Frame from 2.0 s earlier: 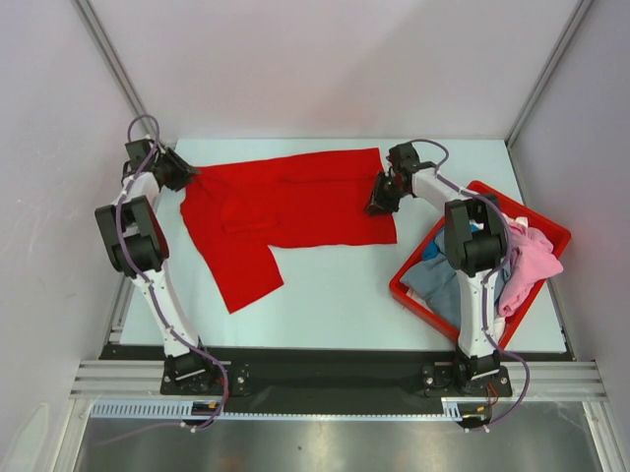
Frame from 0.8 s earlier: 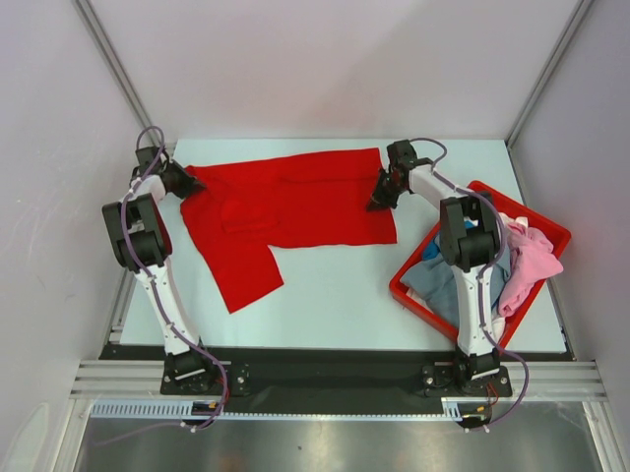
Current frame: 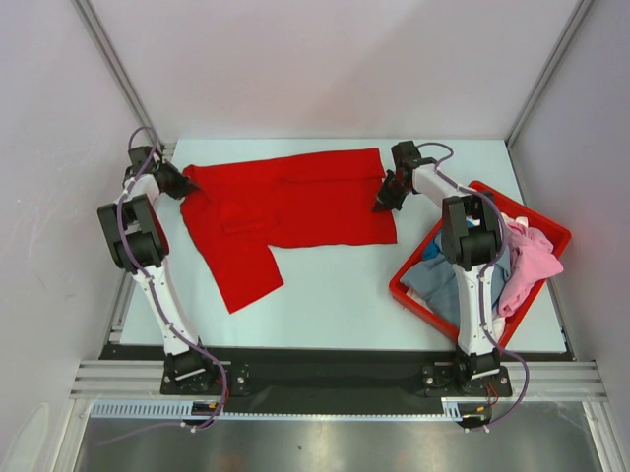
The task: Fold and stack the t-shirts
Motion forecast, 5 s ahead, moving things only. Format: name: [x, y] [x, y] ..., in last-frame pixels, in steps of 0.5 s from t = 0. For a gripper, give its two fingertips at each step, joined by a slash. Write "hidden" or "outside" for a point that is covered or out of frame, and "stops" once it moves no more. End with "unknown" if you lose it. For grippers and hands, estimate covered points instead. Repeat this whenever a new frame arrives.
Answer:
robot's left gripper: [198, 187]/[198, 187] [193, 192]/[193, 191] [184, 192]/[193, 179] [171, 166]/[184, 155] [182, 172]/[194, 158] [194, 168]/[196, 166] [190, 161]/[195, 150] [170, 181]/[185, 165] [202, 240]/[213, 230] [209, 268]/[219, 258] [212, 264]/[218, 258]
robot's right gripper: [375, 211]/[375, 211] [376, 211]/[376, 211] [380, 190]/[383, 193] [377, 157]/[392, 166] [374, 148]/[382, 154] [370, 151]/[371, 152] [378, 144]/[380, 147] [408, 138]/[422, 150] [391, 210]/[396, 213] [389, 212]/[397, 216] [392, 217]/[400, 221]

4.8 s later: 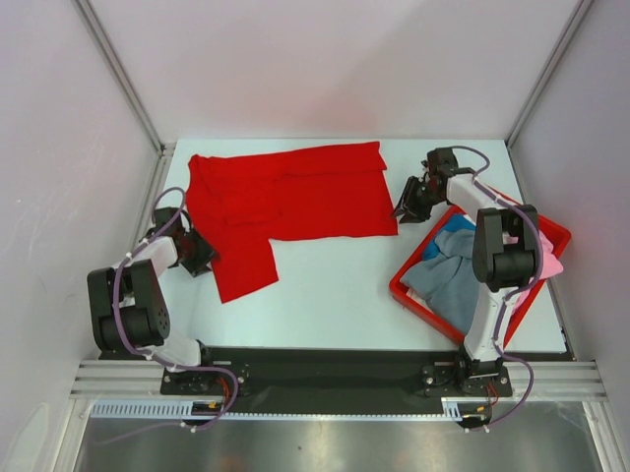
red t-shirt: [278, 205] [278, 205] [278, 205] [278, 205] [278, 204] [281, 189] [283, 179] stops
robot's left gripper: [210, 268]/[219, 259] [215, 261]/[216, 260] [218, 257]/[218, 257] [218, 253]/[218, 253] [216, 247]/[216, 247] [199, 182]/[199, 182] [202, 162]/[202, 162] [205, 168]/[205, 168] [206, 167]/[206, 167] [207, 163]/[207, 163] [212, 161]/[212, 161]
robot's right gripper: [392, 217]/[399, 221] [390, 217]/[402, 223] [390, 228]/[400, 234] [393, 231]/[398, 234] [396, 229]/[396, 229] [389, 178]/[389, 178] [384, 181]/[384, 181] [383, 172]/[383, 172] stops

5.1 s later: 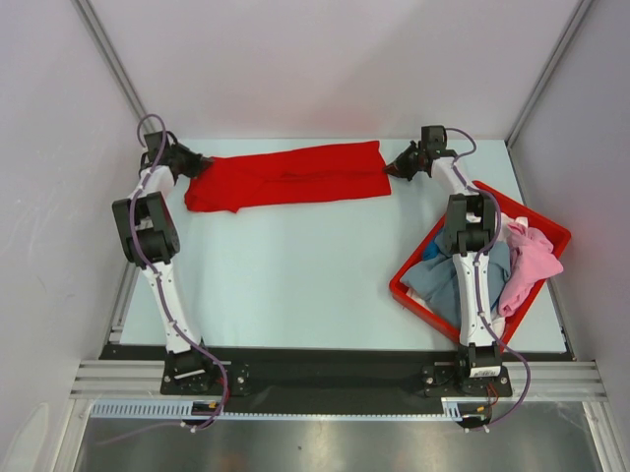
robot's left gripper: [212, 161]/[212, 161] [206, 163]/[208, 155] [213, 174]/[224, 160] [223, 203]/[231, 193] [250, 180]/[265, 176] [252, 188]/[264, 190] [250, 185]/[258, 186] [254, 185]/[254, 185] [257, 167]/[262, 168] [251, 168]/[257, 168] [249, 170]/[249, 170]
robot's right gripper: [385, 171]/[385, 171] [384, 164]/[388, 169] [387, 157]/[398, 168] [386, 185]/[401, 195] [383, 189]/[397, 200] [382, 190]/[396, 201] [387, 192]/[401, 203] [388, 192]/[402, 203] [388, 192]/[402, 203] [386, 186]/[400, 197] [384, 185]/[398, 196]

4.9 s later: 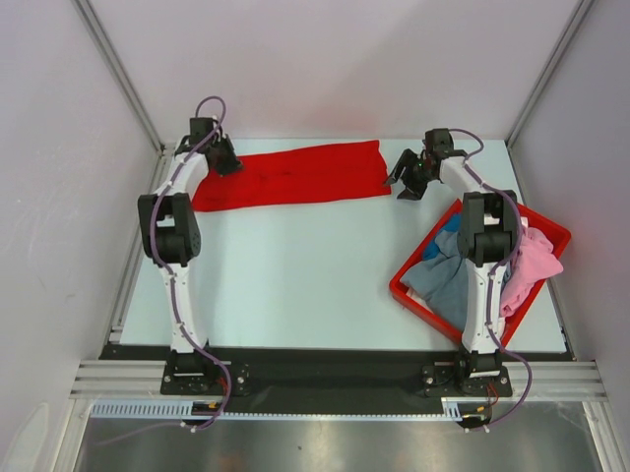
red t-shirt: [288, 177] [288, 177] [288, 177] [288, 177] [288, 177] [288, 177] [287, 180] [279, 196] [275, 231] [275, 257] [277, 259]
robot's left gripper: [245, 169]/[245, 169] [258, 180]/[268, 174] [211, 178]/[225, 165] [201, 225]/[211, 207] [189, 211]/[195, 198] [195, 206]/[197, 202] [193, 193]/[193, 193] [188, 187]/[193, 177] [179, 212]/[190, 195] [189, 232]/[202, 214] [196, 211]/[204, 198]
robot's right gripper: [384, 185]/[398, 196] [386, 186]/[399, 199] [384, 186]/[391, 197] [387, 191]/[389, 194] [387, 192]/[389, 194] [387, 192]/[387, 192] [384, 216]/[384, 216] [337, 266]/[337, 266] [293, 322]/[293, 322] [256, 328]/[282, 334] [282, 207]/[309, 207]

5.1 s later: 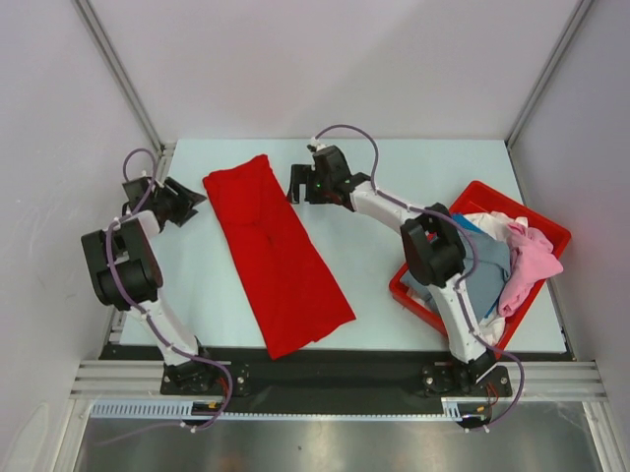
red t-shirt: [277, 259] [277, 259] [277, 259] [280, 255] [285, 248] [291, 241] [294, 238] stops
robot's left gripper: [197, 210]/[205, 197] [196, 191]/[203, 182] [202, 187]/[208, 180] [210, 177]/[210, 177] [224, 157]/[224, 157] [255, 153]/[261, 143] [216, 172]/[235, 155] [242, 262]/[260, 252] [239, 287]/[253, 279] [240, 305]/[252, 296] [244, 309]/[253, 301]
robot's right gripper: [288, 200]/[312, 199] [280, 190]/[294, 189] [278, 192]/[287, 193] [286, 191]/[286, 191] [309, 184]/[309, 184] [327, 181]/[327, 181] [346, 177]/[359, 183] [341, 235]/[366, 237] [337, 304]/[351, 305] [329, 308]/[342, 310] [329, 310]/[339, 313]

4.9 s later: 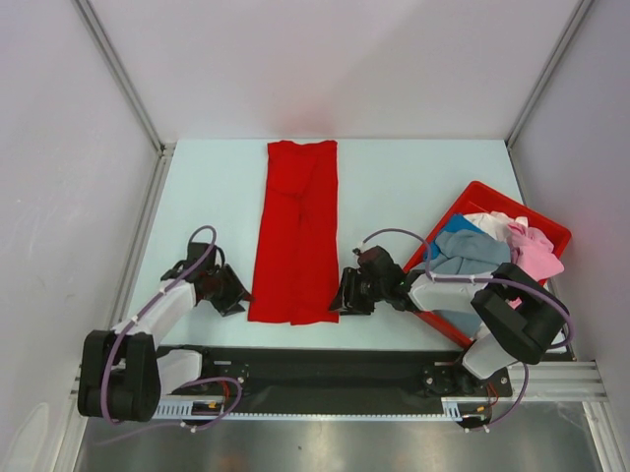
red t-shirt: [297, 237] [297, 237] [298, 228] [298, 216] [299, 202] [299, 198] stops
robot's left gripper: [243, 308]/[253, 300] [246, 311]/[254, 303] [251, 309]/[251, 309] [253, 260]/[253, 260] [264, 206]/[264, 206] [265, 199]/[265, 199] [265, 195]/[265, 195] [251, 197]/[261, 191] [298, 211]/[300, 209] [297, 195]/[298, 194] [291, 188]/[297, 181]
robot's right gripper: [329, 310]/[339, 312] [328, 311]/[339, 314] [337, 312]/[337, 312] [331, 258]/[331, 258] [327, 212]/[327, 212] [331, 201]/[331, 201] [334, 198]/[334, 198] [356, 187]/[364, 191] [308, 209]/[308, 209] [308, 195]/[308, 195] [320, 187]/[320, 187]

